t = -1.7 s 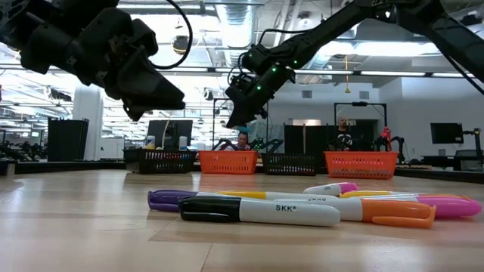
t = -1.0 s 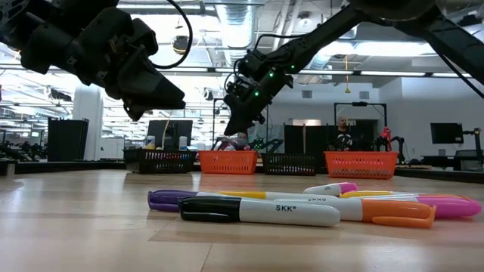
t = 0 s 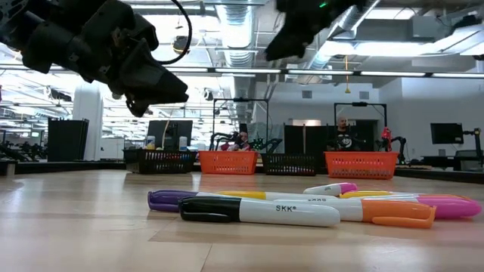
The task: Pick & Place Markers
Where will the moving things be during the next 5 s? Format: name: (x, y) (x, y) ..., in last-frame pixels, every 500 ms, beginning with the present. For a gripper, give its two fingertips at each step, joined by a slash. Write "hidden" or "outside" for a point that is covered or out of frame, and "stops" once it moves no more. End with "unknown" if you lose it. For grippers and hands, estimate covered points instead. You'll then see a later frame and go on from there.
pink-capped marker: (330, 189) (330, 189) (330, 189) (330, 189) (330, 189) (330, 189) (330, 189) (330, 189) (324, 188) (296, 183) (291, 181)
robot's left gripper: (188, 99)/(187, 91) (190, 94)/(189, 86) (201, 93)/(198, 83) (194, 63)/(188, 47) (190, 57)/(184, 40) (190, 58)/(183, 41) (190, 57)/(184, 41) (190, 58)/(184, 42) (199, 65)/(194, 51) (202, 68)/(197, 57) (211, 77)/(208, 69)
robot's right gripper: (265, 55)/(265, 60) (333, 59)/(326, 65) (365, 57)/(353, 65) (434, 64)/(410, 76) (470, 93)/(438, 107) (468, 153)/(436, 156) (351, 163)/(340, 160) (338, 178)/(329, 177) (345, 190)/(333, 186) (328, 200)/(322, 198) (300, 159)/(297, 158)

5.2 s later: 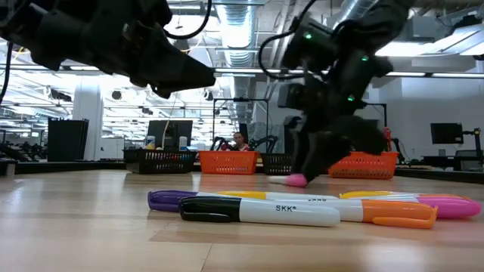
pink-capped marker: (287, 181) (266, 181) (266, 181) (268, 180) (271, 177) (275, 174) (261, 143) (250, 117) (242, 120) (238, 125) hidden
robot's left gripper: (215, 82)/(213, 77) (219, 88)/(218, 85) (213, 84)/(212, 80) (206, 52)/(203, 45) (204, 59)/(201, 52) (204, 60)/(201, 53) (202, 66)/(199, 59) (200, 72)/(197, 65) stops
robot's right gripper: (298, 185)/(293, 182) (269, 160)/(264, 157) (252, 147)/(258, 147) (252, 150)/(262, 150) (258, 190)/(267, 187) (259, 182)/(260, 182) (247, 147)/(247, 146) (235, 114)/(235, 114) (228, 104)/(229, 105) (227, 132)/(228, 132) (231, 128)/(236, 129)

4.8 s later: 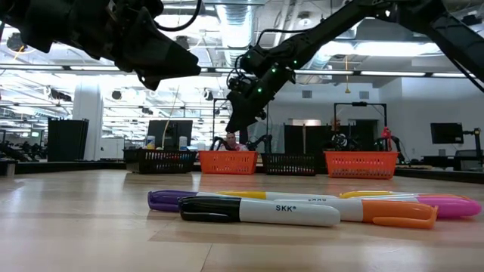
robot's left gripper: (200, 71)/(198, 64) (206, 91)/(203, 84) (227, 77)/(225, 67) (223, 97)/(219, 86) (217, 83)/(212, 68) (219, 82)/(214, 67) (219, 81)/(214, 66) (219, 80)/(215, 65) stops
robot's right gripper: (227, 132)/(231, 133) (242, 88)/(245, 91) (309, 43)/(304, 52) outside (373, 71)/(356, 84) (394, 160)/(371, 157) (395, 176)/(375, 171) (404, 186)/(382, 180) (415, 184)/(391, 178) (415, 192)/(392, 185) (404, 220)/(387, 211)

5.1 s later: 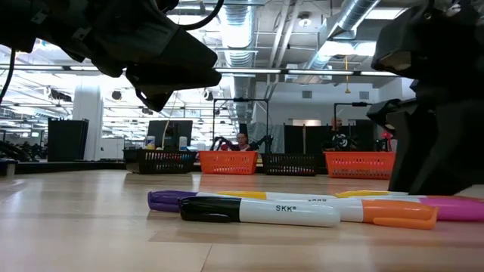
yellow-capped marker: (389, 196) (325, 147) (278, 125) (273, 120) (275, 122) (270, 115) (264, 109) (260, 107) (257, 110) (240, 119) hidden
robot's left gripper: (220, 78)/(216, 62) (223, 62)/(219, 48) (220, 69)/(218, 64) (226, 102)/(226, 101) (253, 106)/(255, 107) (253, 112)/(255, 113) (256, 108)/(258, 108) (257, 109)/(257, 108) (256, 109)/(257, 109) (243, 120)/(244, 121) (220, 127)/(222, 127)
robot's right gripper: (396, 211)/(385, 205) (334, 152)/(333, 151) (285, 128)/(285, 128) (279, 122)/(279, 122) (281, 125)/(281, 124) (273, 117)/(273, 117) (268, 114)/(268, 114) (264, 109)/(263, 109) (264, 109)/(263, 109) (279, 105)/(279, 103) (284, 101)/(283, 99)

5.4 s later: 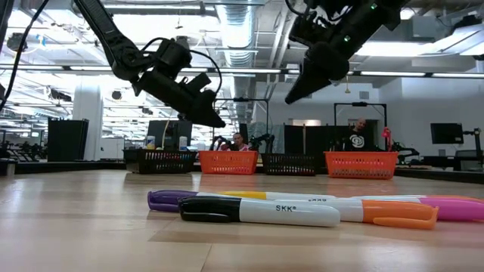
orange-capped marker: (417, 202) (417, 202) (417, 202) (417, 202) (408, 198) (392, 190) (369, 172) (311, 139) (251, 101) (237, 113) (226, 107)
pink-capped marker: (413, 209) (413, 209) (413, 209) (413, 209) (404, 205) (404, 204) (445, 217) stops
orange-capped marker: (354, 211) (354, 211) (354, 211) (354, 211) (357, 212) (370, 218) (401, 239) stops
robot's left gripper: (219, 127)/(223, 126) (223, 103)/(224, 100) (208, 82)/(205, 74) (203, 103)/(200, 93) (206, 97)/(203, 85) (207, 95)/(204, 84) (207, 95)/(204, 83) (207, 96)/(202, 87) (215, 100)/(210, 94) (221, 103)/(218, 98) (224, 105)/(219, 99)
robot's right gripper: (286, 104)/(286, 102) (348, 129)/(336, 134) (446, 116)/(416, 128) outside/(443, 208) (465, 224)/(427, 213) (446, 216)/(437, 213) (436, 191)/(430, 190) (356, 153)/(354, 153) (288, 116)/(288, 116) (273, 122)/(273, 123) (261, 119)/(261, 120)

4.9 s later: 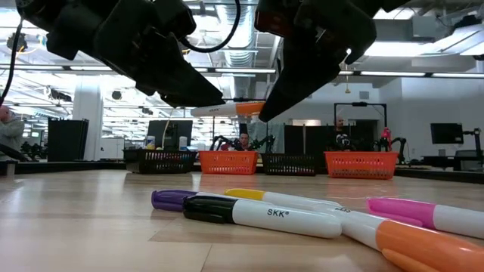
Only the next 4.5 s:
orange-capped marker: (229, 110) (219, 100) (216, 98) (222, 104) (227, 110) (228, 118) (228, 127) (229, 134) hidden hidden
robot's left gripper: (224, 106)/(221, 99) (223, 106)/(219, 100) (223, 108)/(220, 103) (224, 110)/(223, 108) (230, 117)/(230, 116) (218, 114)/(219, 113) (224, 121)/(225, 121) (226, 134)/(228, 136) (220, 133)/(221, 137) (211, 91)/(212, 92)
robot's right gripper: (263, 120)/(263, 120) (252, 112)/(252, 112) (250, 110)/(250, 110) (248, 112)/(248, 113) (267, 127)/(265, 123) (270, 131)/(271, 126) (266, 136)/(268, 130) (262, 136)/(266, 130) (278, 144)/(281, 138) (309, 137)/(304, 133)

